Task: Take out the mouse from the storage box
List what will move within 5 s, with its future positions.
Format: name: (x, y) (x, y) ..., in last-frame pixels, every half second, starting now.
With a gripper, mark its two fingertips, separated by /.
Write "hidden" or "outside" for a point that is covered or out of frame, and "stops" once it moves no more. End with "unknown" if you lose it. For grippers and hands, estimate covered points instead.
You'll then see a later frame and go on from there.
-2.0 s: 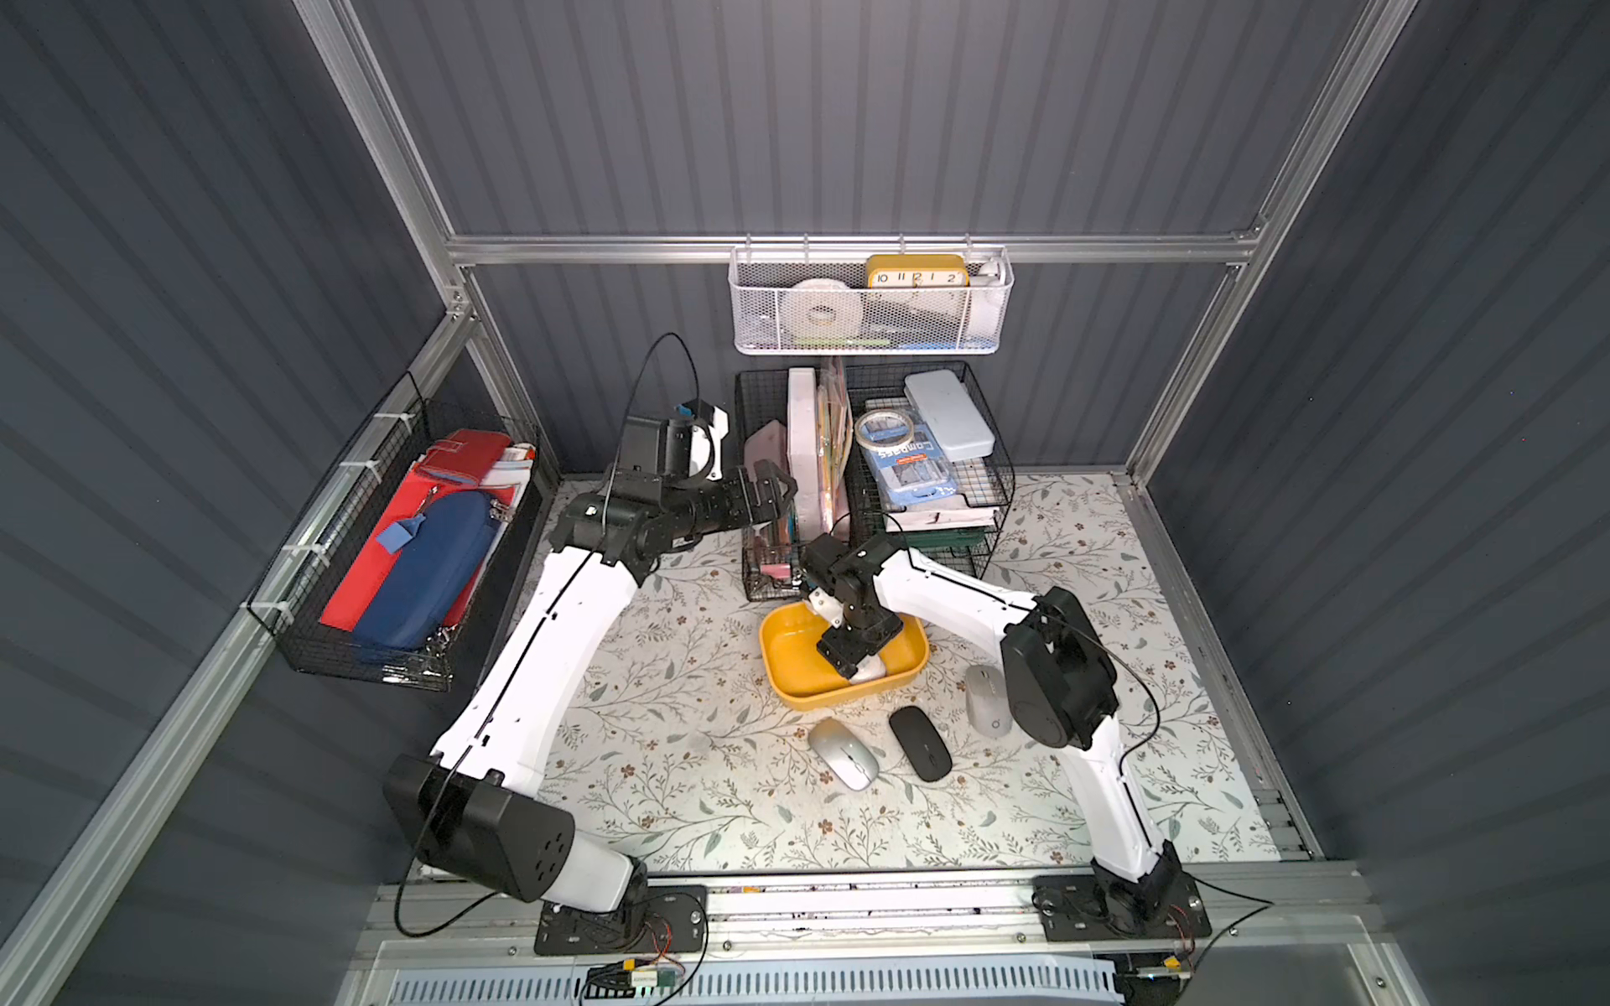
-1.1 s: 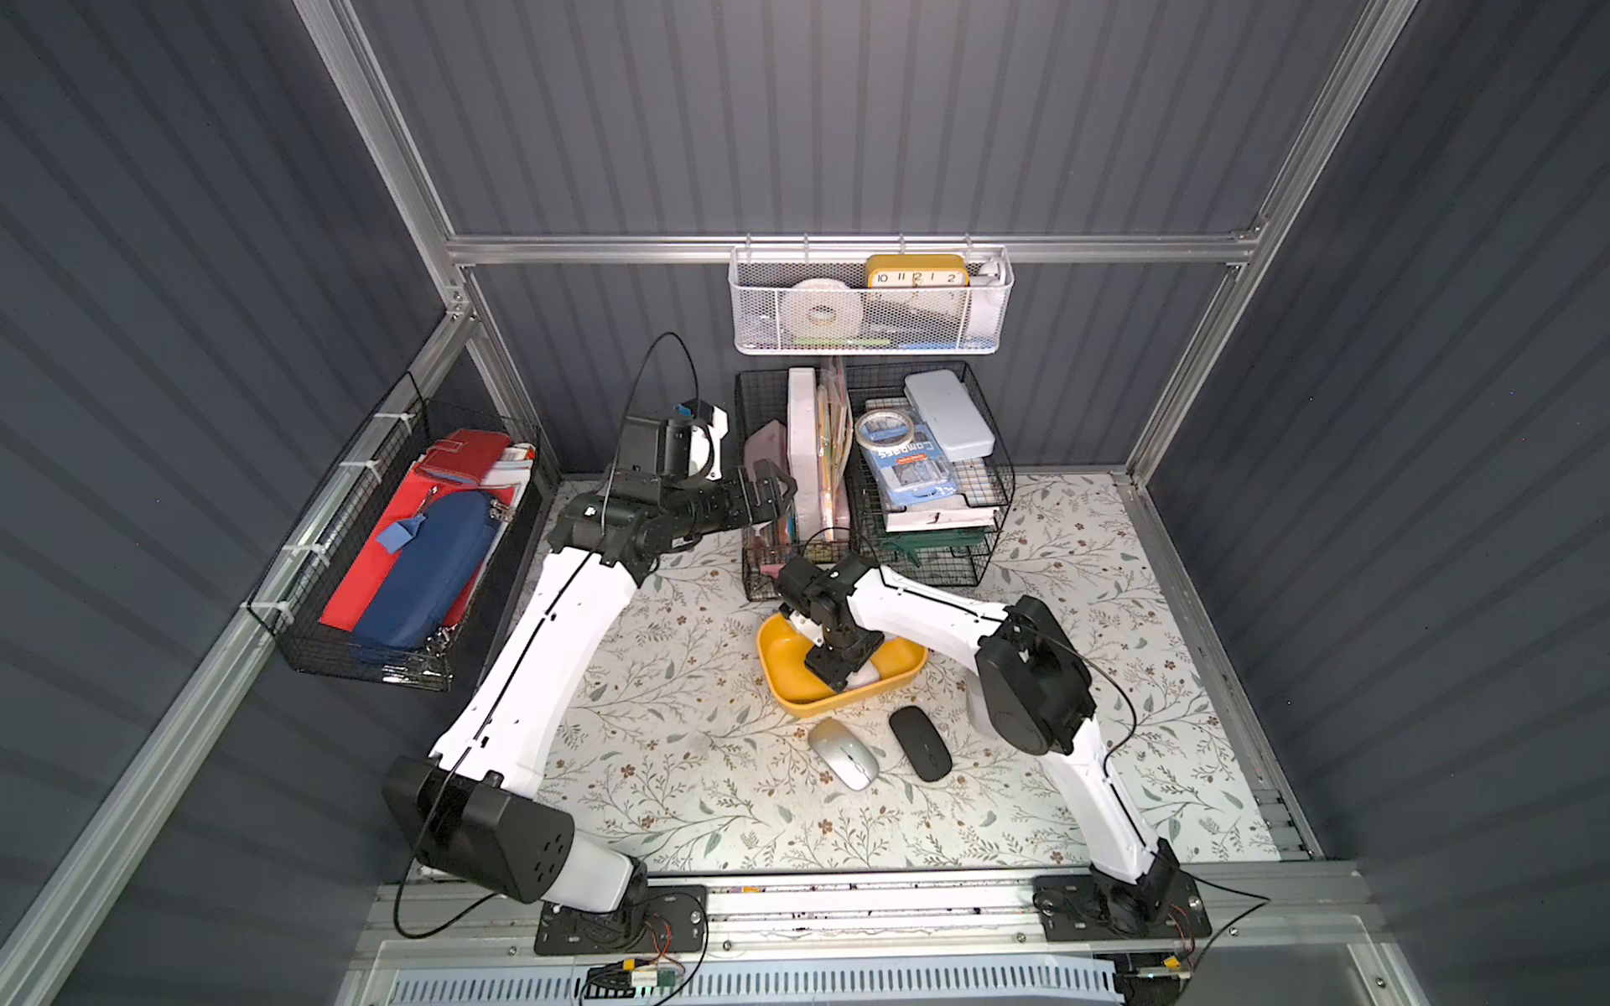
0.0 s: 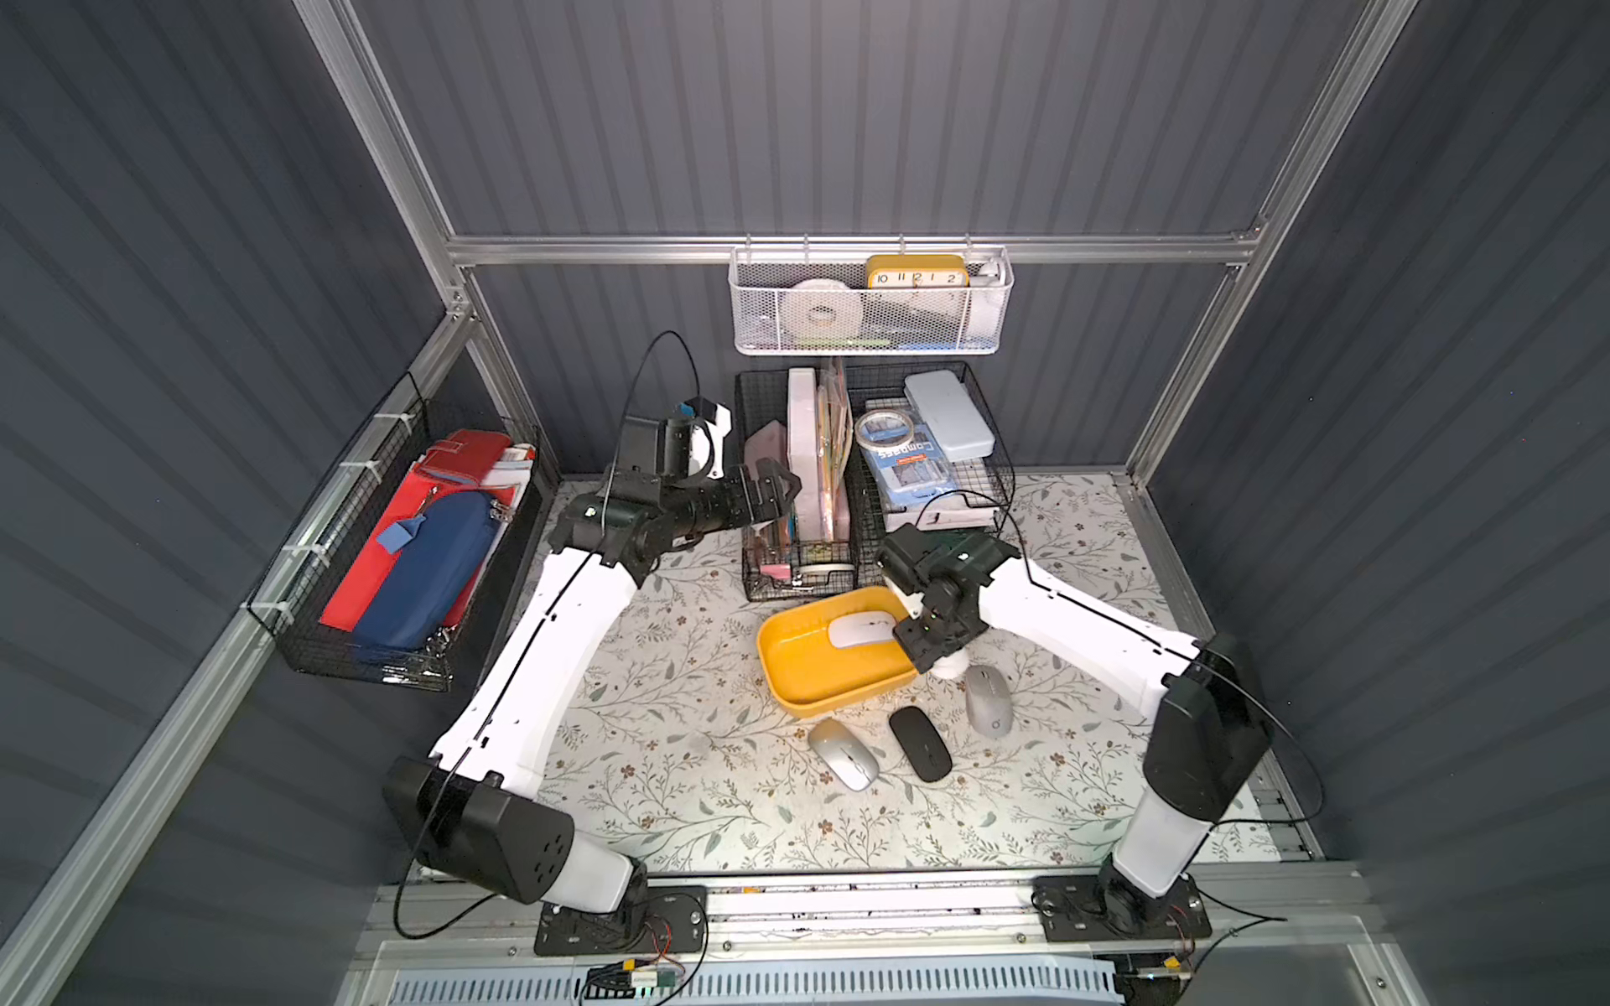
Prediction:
pinkish white mouse: (941, 656) (975, 674) (1010, 692) (1044, 709) (1044, 709) (1044, 709) (1044, 709) hidden hidden hidden (1044, 709)
slim white mouse: (860, 629) (860, 629) (860, 629) (860, 629) (860, 629) (860, 629) (860, 629) hidden hidden (859, 651) (850, 676)
robot's right gripper: (917, 655)/(951, 632) (998, 699)/(1042, 690) (1032, 708)/(1075, 713) (1026, 709)/(1070, 715) (1017, 693)/(1071, 703) (946, 628)/(1001, 628) (843, 627)/(887, 614) (829, 642)/(872, 622) (826, 634)/(868, 610) (803, 672)/(843, 648) (837, 675)/(878, 643)

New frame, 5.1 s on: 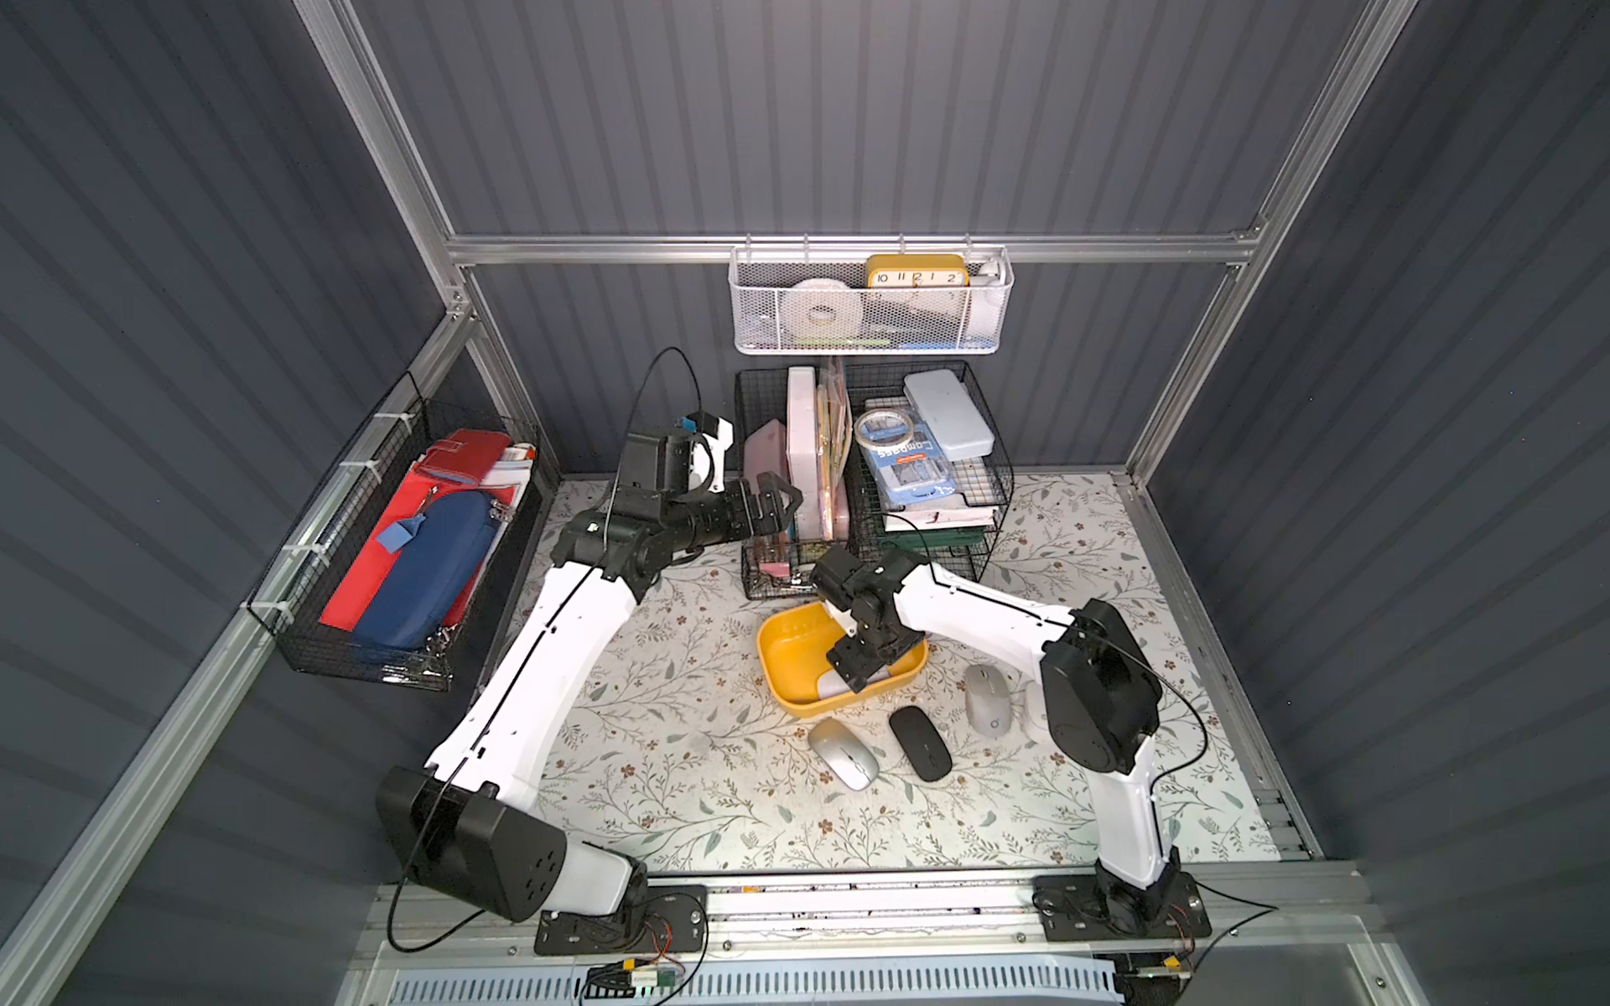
slim white mouse: (850, 677) (850, 677) (802, 661) (797, 649) (797, 656) (777, 661) stops
robot's left gripper: (743, 512)/(800, 498) (741, 509)/(799, 497) (740, 508)/(798, 495) (738, 509)/(796, 496) (738, 509)/(796, 497) (737, 509)/(795, 496) (737, 519)/(789, 506) (737, 565)/(776, 557) (795, 574)/(840, 584) (793, 652)/(842, 657) (757, 655)/(810, 656)
robot's right gripper: (852, 681)/(893, 647) (863, 685)/(897, 655) (817, 662)/(851, 626) (804, 655)/(845, 631) (767, 653)/(812, 642) (743, 655)/(783, 644) (786, 685)/(829, 670) (809, 583)/(856, 573) (903, 560)/(956, 555) (920, 590)/(971, 583) (922, 590)/(973, 578)

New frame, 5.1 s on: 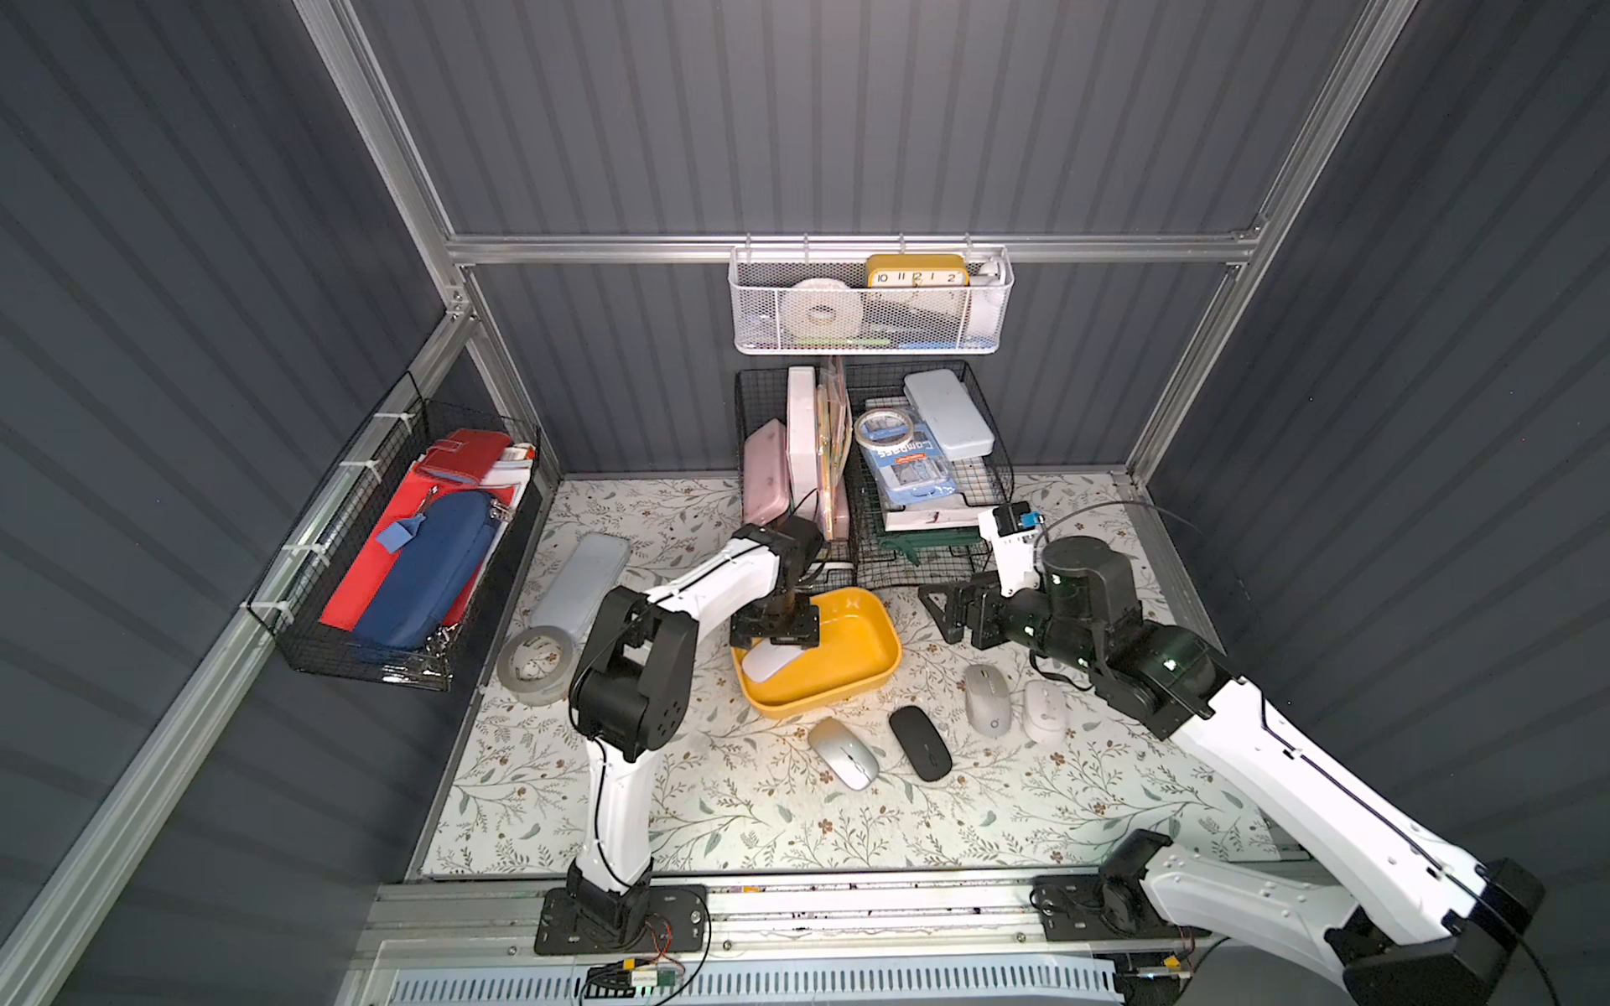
slim white mouse: (775, 656) (789, 659) (821, 661) (823, 666) (825, 662) (823, 659) (816, 652) (815, 634) (800, 707) (782, 796) (785, 800)
robot's left gripper: (751, 647)/(805, 647) (783, 662)/(833, 662) (793, 631)/(854, 633) (804, 670)/(858, 679) (819, 672)/(843, 676) (812, 665)/(846, 671) (800, 654)/(836, 660) (800, 628)/(838, 631) (798, 717)/(842, 715) (760, 812)/(804, 801) (767, 811)/(808, 800)

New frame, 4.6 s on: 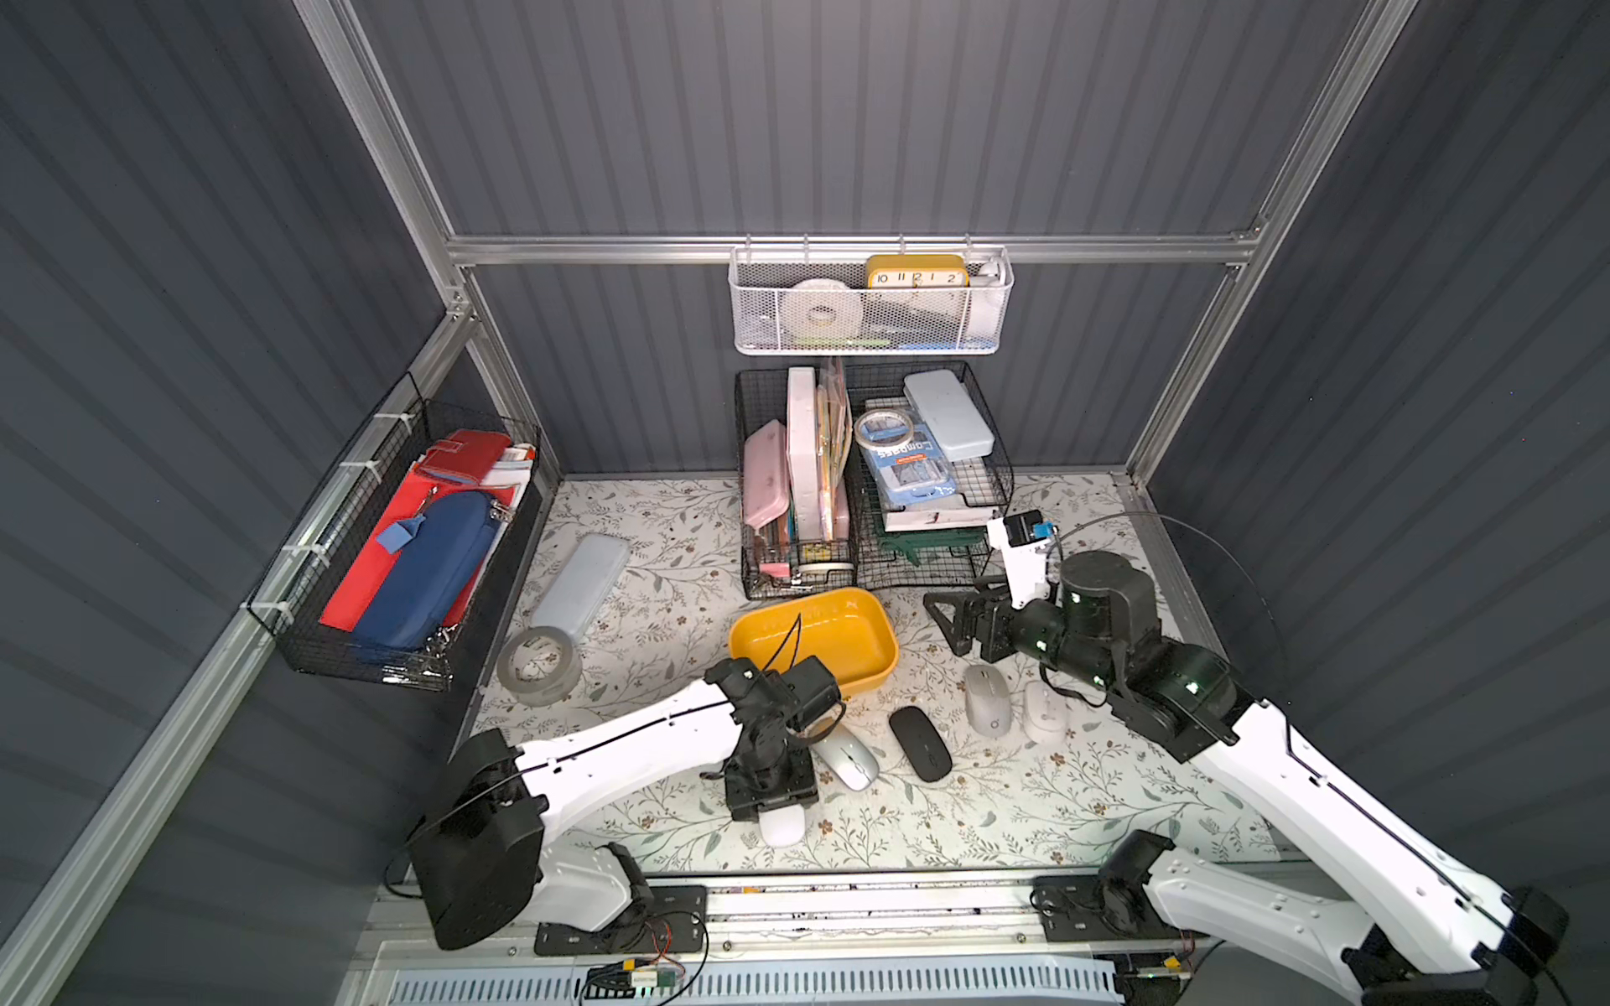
robot's left gripper: (759, 815)/(803, 804) (767, 809)/(808, 798) (765, 808)/(811, 795) (755, 791)/(826, 779) (787, 543)/(863, 531) (632, 520)/(696, 513) (609, 584)/(671, 570) (597, 571)/(659, 556) stops
robot's right gripper: (926, 598)/(976, 582) (928, 597)/(978, 581) (932, 603)/(984, 587) (935, 603)/(989, 586) (997, 571)/(1074, 565) (1041, 590)/(1108, 596) (1057, 600)/(1120, 610) (1033, 593)/(1092, 597) stops

